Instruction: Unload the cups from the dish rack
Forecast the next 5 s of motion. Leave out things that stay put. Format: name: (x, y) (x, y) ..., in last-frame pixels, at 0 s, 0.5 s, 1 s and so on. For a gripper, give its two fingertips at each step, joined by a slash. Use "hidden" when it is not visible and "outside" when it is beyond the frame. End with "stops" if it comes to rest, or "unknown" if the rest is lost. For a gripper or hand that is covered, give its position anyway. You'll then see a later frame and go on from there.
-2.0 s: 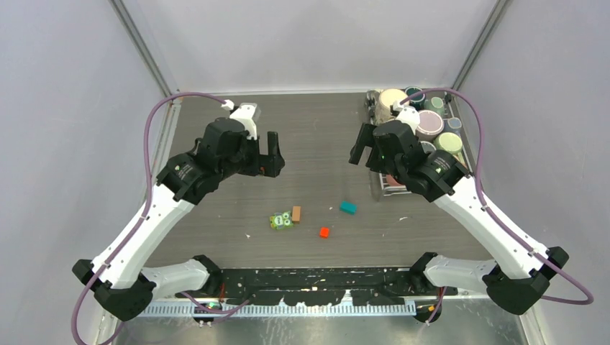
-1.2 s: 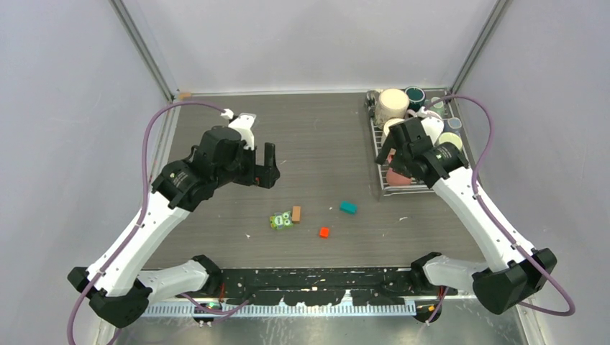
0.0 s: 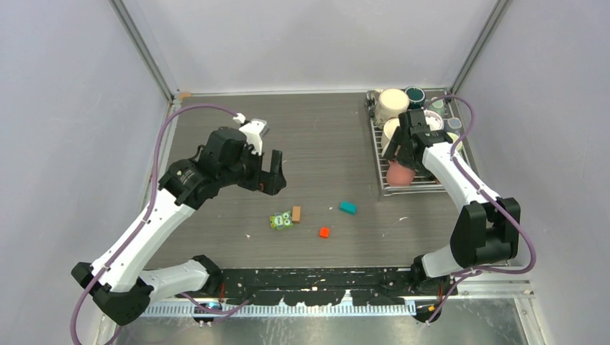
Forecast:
salmon pink mug: (399, 173) (399, 173) (406, 172) (385, 155) (342, 143) (324, 137) (320, 137) (314, 139) (276, 138) (246, 141) (235, 145)
robot's left gripper: (257, 174)/(285, 182) (263, 180)/(290, 186) (274, 180)/(301, 182) (296, 166)/(319, 165) (303, 154)/(319, 149) (314, 144)/(320, 137) (318, 138)/(319, 136) (318, 143)/(318, 142) (285, 142)/(287, 142) (253, 142)/(256, 141) (243, 144)/(245, 143)
robot's right gripper: (392, 160)/(419, 171) (393, 166)/(415, 175) (399, 161)/(423, 171) (382, 144)/(406, 156) (335, 129)/(353, 144) (318, 128)/(330, 146) (312, 122)/(320, 143) (315, 129)/(328, 152) (343, 134)/(363, 151) (356, 148)/(381, 161) (359, 151)/(384, 164)

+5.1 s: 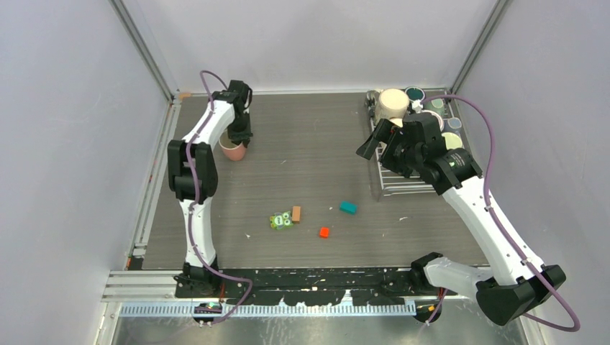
cream mug: (393, 135) (393, 135) (393, 135) (393, 135) (393, 135) (393, 135) (393, 135) (392, 135) (391, 135) (388, 124) (369, 114)
robot's left gripper: (243, 146)/(245, 146) (237, 143)/(248, 142) (227, 129)/(254, 127) (253, 149)/(282, 151) (261, 180)/(289, 188) (262, 182)/(288, 190) (262, 183)/(289, 192) (262, 183)/(289, 191) (265, 184)/(292, 189) (278, 179)/(304, 179) (293, 155)/(311, 143)
robot's right gripper: (359, 151)/(384, 164) (359, 152)/(384, 165) (363, 154)/(390, 166) (378, 154)/(407, 167) (383, 149)/(409, 164) (377, 146)/(398, 159) (381, 142)/(393, 150) (385, 146)/(389, 149) (383, 148)/(388, 150) (388, 138)/(393, 141) (366, 129)/(371, 132)

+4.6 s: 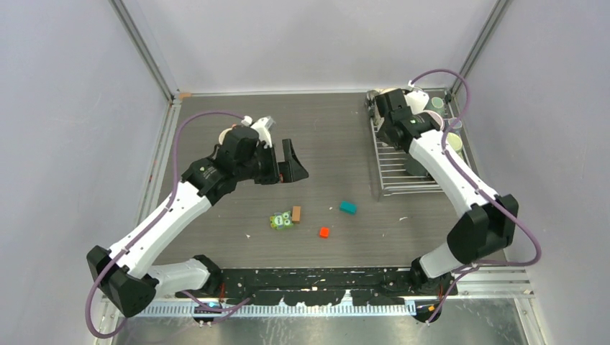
cream mug: (387, 119) (362, 113) (338, 113) (317, 114) (314, 120) (310, 127) (293, 133) (274, 138) (267, 144) (263, 145) (262, 146)
robot's left gripper: (282, 175)/(307, 173) (297, 149)/(312, 134) (307, 125)/(310, 105) (312, 111)/(309, 98) (314, 105)/(314, 103) (317, 115)/(317, 112) (305, 121)/(307, 119) (285, 138)/(288, 138) (278, 141)/(282, 142) (272, 146)/(275, 147) (274, 148)/(277, 148)
robot's right gripper: (387, 135)/(392, 138) (357, 129)/(361, 133) (329, 129)/(332, 133) (316, 128)/(318, 131) (310, 130)/(312, 134) (315, 129)/(326, 145) (343, 143)/(364, 156) (350, 147)/(374, 159) (353, 151)/(378, 163) stops

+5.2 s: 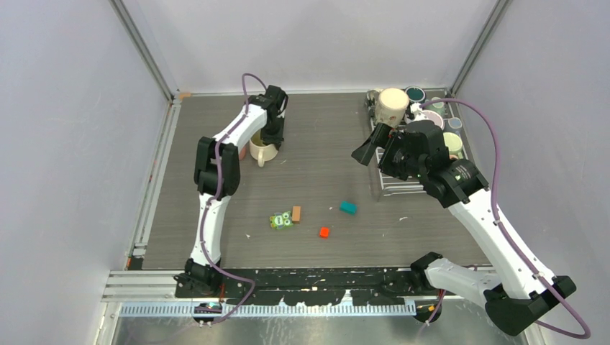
dark grey mug: hidden hidden hidden hidden (418, 159) (418, 159) (417, 160) (415, 161) (412, 163) (409, 165) (406, 163)
robot's left gripper: (274, 148)/(277, 148) (265, 145)/(283, 146) (268, 122)/(296, 125) (278, 158)/(305, 164) (278, 184)/(302, 191) stops
robot's right gripper: (354, 154)/(380, 164) (354, 156)/(380, 167) (359, 153)/(386, 164) (379, 147)/(406, 162) (406, 145)/(430, 162) (421, 138)/(444, 155) (415, 143)/(436, 160) (410, 144)/(429, 163) (400, 152)/(421, 170) (397, 165)/(417, 178) (401, 171)/(412, 177)

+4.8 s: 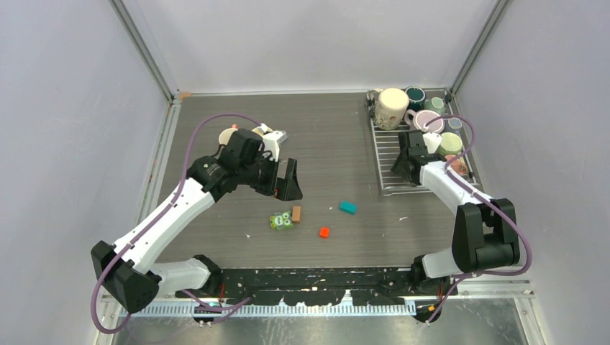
dark grey mug: (407, 165) (404, 160) (402, 155) (402, 136) (374, 129) (355, 122) (342, 120) (332, 119) (318, 126) (303, 130) (298, 138)
robot's left gripper: (278, 188)/(302, 195) (279, 188)/(302, 195) (279, 186)/(303, 191) (292, 172)/(315, 168) (323, 146)/(337, 132) (330, 130)/(335, 112) (331, 116)/(329, 102) (329, 112)/(329, 106) (327, 121)/(327, 119) (309, 125)/(311, 124) (307, 137)/(309, 137)
robot's right gripper: (400, 170)/(413, 177) (404, 170)/(408, 172) (405, 166)/(409, 168) (405, 146)/(409, 148) (367, 149)/(371, 151) (346, 141)/(348, 143) (327, 134)/(328, 136) (321, 134)/(322, 136) (320, 134)/(329, 149) (348, 146)/(369, 159) (367, 152)/(392, 166)

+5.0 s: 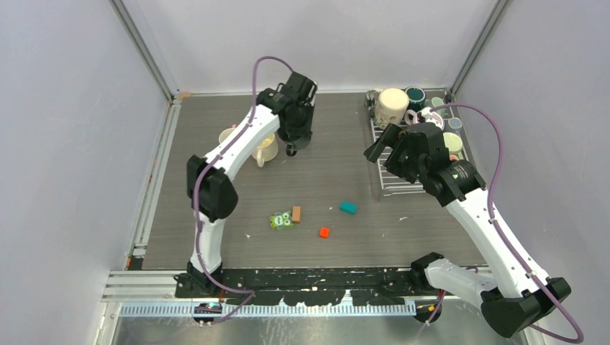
dark grey mug: (298, 137) (298, 144) (296, 148) (292, 148) stops
robot's left gripper: (306, 137)/(309, 137) (303, 144)/(306, 145) (301, 152)/(303, 153) (298, 148)/(302, 149) (294, 137)/(315, 144) (288, 129)/(315, 136) (281, 165)/(307, 173) (282, 171)/(307, 180) stops
robot's right gripper: (366, 152)/(392, 166) (371, 153)/(397, 167) (372, 154)/(398, 168) (371, 154)/(397, 168) (372, 154)/(398, 168) (379, 149)/(406, 164) (425, 147)/(449, 167) (437, 149)/(464, 164) (436, 150)/(462, 161) (438, 155)/(459, 164) (433, 165)/(453, 175)

